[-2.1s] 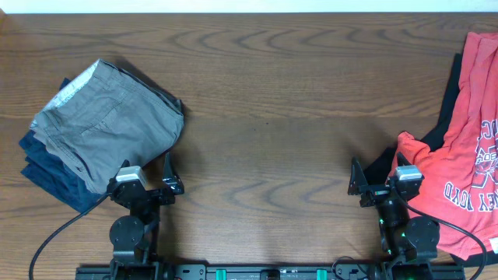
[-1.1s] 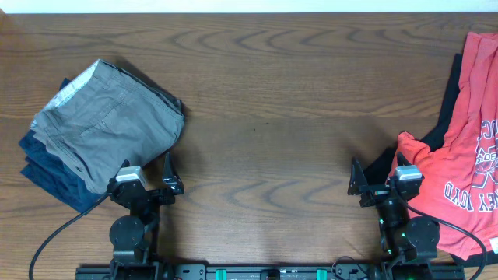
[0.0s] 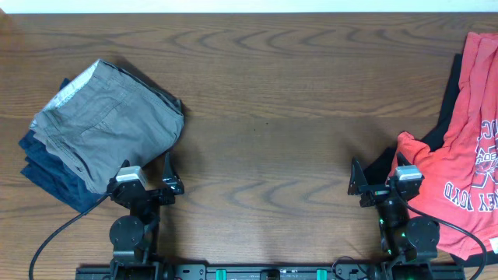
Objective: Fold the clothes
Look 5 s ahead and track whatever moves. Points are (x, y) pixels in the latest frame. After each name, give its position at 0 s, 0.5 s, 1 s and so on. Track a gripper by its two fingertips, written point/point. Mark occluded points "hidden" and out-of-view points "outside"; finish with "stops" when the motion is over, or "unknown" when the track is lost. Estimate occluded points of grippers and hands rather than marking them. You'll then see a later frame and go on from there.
red printed T-shirt: (469, 159) (469, 159) (469, 159) (467, 159) (463, 159) (462, 158) (463, 155) (459, 129) (414, 121) (370, 113) (352, 110)
black garment with white logo: (453, 179) (453, 179) (453, 179) (448, 179) (444, 179) (444, 179) (444, 179) (440, 180) (430, 188) (420, 195) (416, 198)
robot's left gripper: (130, 161)/(169, 155) (130, 161)/(169, 155) (134, 161)/(173, 156) (141, 160)/(180, 156) (147, 162)/(184, 156) (147, 162)/(185, 156) (147, 162)/(185, 156) (148, 162)/(185, 156) (147, 162)/(185, 156) (147, 161)/(185, 155) (179, 143)/(209, 133)
robot's right gripper: (354, 158)/(395, 154) (354, 158)/(395, 154) (353, 160)/(392, 156) (363, 153)/(403, 158) (376, 156)/(408, 165) (398, 174)/(403, 176) (414, 172)/(414, 172) (389, 108)/(389, 108) (270, 94)/(271, 94) (238, 93)/(267, 81) (375, 129)/(414, 144)

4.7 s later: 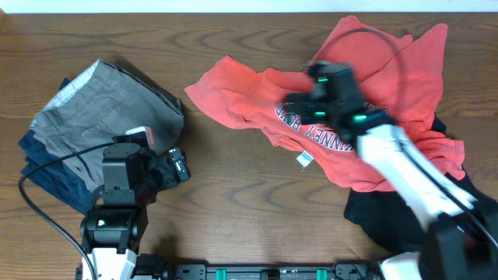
red printed T-shirt: (352, 110) (352, 110) (352, 110) (352, 110) (331, 104) (306, 97) (281, 90) (275, 89) (275, 89) (275, 89) (272, 96)
black garment with white logo: (416, 198) (416, 198) (416, 198) (416, 198) (414, 196) (410, 193) (407, 190) stops
robot's left gripper: (149, 160)/(185, 150) (214, 142)/(243, 135) (273, 145)/(299, 141) (278, 134)/(285, 132) (279, 128)/(281, 127) (213, 80)/(214, 80) (186, 120)/(214, 103) (257, 153)/(290, 150) (259, 166)/(289, 151) (263, 157)/(286, 138) (261, 161)/(262, 160)
robot's right gripper: (292, 104)/(326, 104) (396, 143)/(435, 164) (399, 146)/(437, 168) (398, 147)/(436, 169) (398, 147)/(436, 169) (399, 146)/(436, 168) (401, 147)/(431, 162) (384, 145)/(409, 156) stops

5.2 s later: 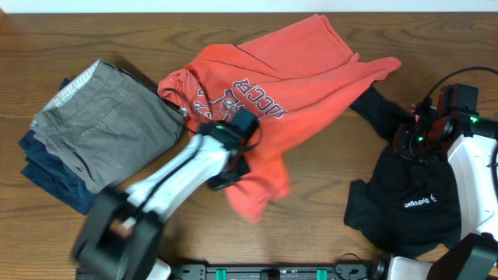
red printed T-shirt: (271, 99) (263, 99) (258, 100) (263, 103) (265, 104) (265, 104) (265, 105) (305, 93) (315, 104) (314, 99) (306, 82)
black garment with white logo: (406, 189) (406, 189) (407, 189) (433, 191) (439, 191) stops
robot's left gripper: (228, 181)/(229, 180) (179, 175)/(179, 175) (174, 174)/(175, 174) (174, 174)/(175, 174) (174, 174)/(175, 174) (174, 174)/(175, 174) (175, 171)/(175, 171) (165, 101)/(166, 101) (97, 53)/(98, 52) outside outside
robot's right gripper: (393, 149)/(396, 150) (368, 132)/(368, 132) (371, 117)/(371, 117) (462, 141)/(465, 144) (382, 124)/(397, 137) (371, 117)/(384, 127) (382, 133)/(382, 133) (455, 81)/(455, 81) outside (492, 3)/(492, 3) outside

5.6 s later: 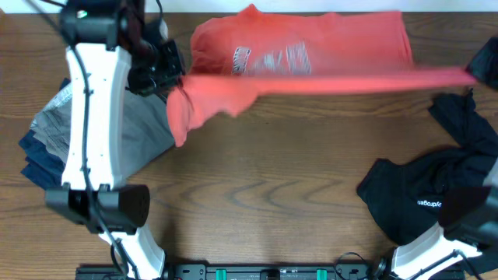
red printed T-shirt: (296, 62) (305, 103) (306, 107) (306, 96) stops
folded grey shorts: (109, 124) (109, 124) (109, 124) (109, 124) (109, 124) (109, 124) (108, 124) (103, 124) (78, 125) (65, 125) (65, 125)
folded navy garment: (79, 149) (79, 149) (79, 149) (79, 149) (79, 149) (79, 149) (79, 149) (75, 149) (54, 152) (44, 154) (44, 154)
robot's left gripper: (179, 86)/(180, 86) (196, 158)/(196, 158) (194, 176)/(195, 176) (203, 111)/(204, 111) (207, 106)/(208, 105) (202, 88)/(214, 84) (192, 123)/(205, 119) (154, 129)/(167, 122) (119, 120)/(132, 110) (187, 117)/(203, 112) (201, 114)/(201, 114)
robot's right gripper: (485, 80)/(485, 80) (459, 141)/(459, 141) (450, 160)/(450, 160) (439, 121)/(439, 121) (441, 106)/(441, 106) (435, 101)/(443, 106) (428, 136)/(432, 139) (424, 143)/(429, 145) (422, 144)/(426, 147) stops

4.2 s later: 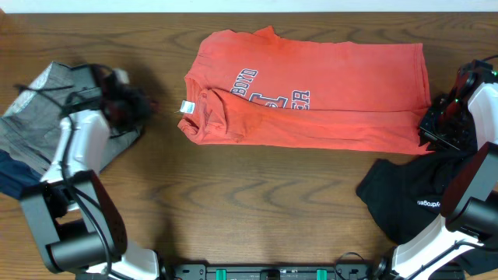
black garment with white logo: (439, 191) (439, 191) (439, 191) (439, 191) (443, 190) (451, 189) (456, 188) stops
robot's left gripper: (148, 112)/(162, 103) (195, 120)/(211, 117) (190, 107)/(193, 106) (184, 121)/(187, 120) (184, 125)/(187, 124) (183, 127)/(187, 126) (183, 128)/(187, 127) (183, 128)/(187, 127) (182, 131)/(188, 130) stops
robot's right gripper: (421, 145)/(426, 148) (421, 145)/(426, 148) (421, 145)/(426, 148) (420, 155)/(424, 157) (413, 176)/(416, 178) (465, 176)/(470, 180) (448, 106)/(450, 107) (445, 117)/(446, 118) (488, 149)/(491, 152) (466, 117)/(472, 124) (420, 120)/(430, 127)

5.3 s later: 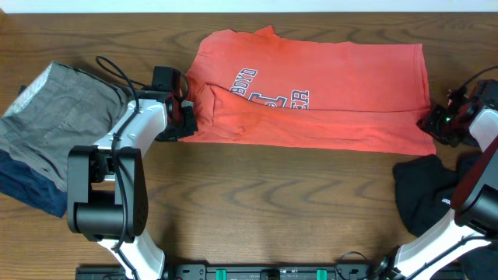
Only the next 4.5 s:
red printed T-shirt: (307, 93) (307, 93) (307, 93) (307, 93) (306, 95) (306, 112) (303, 131) stops
robot's left gripper: (181, 132)/(189, 130) (181, 132)/(189, 130) (181, 132)/(189, 130) (181, 126)/(189, 124) (183, 125)/(191, 123) (184, 157)/(185, 156) (181, 180)/(181, 180) (168, 95)/(198, 84) (189, 58)/(216, 49) (213, 72)/(232, 67)
robot's right gripper: (419, 123)/(428, 129) (425, 120)/(425, 120) (426, 97)/(429, 102) (417, 130)/(420, 132) (419, 137)/(421, 138) (428, 154)/(429, 154) (430, 166)/(431, 166) (422, 106)/(442, 118) (406, 110)/(426, 119) (407, 113)/(426, 121)

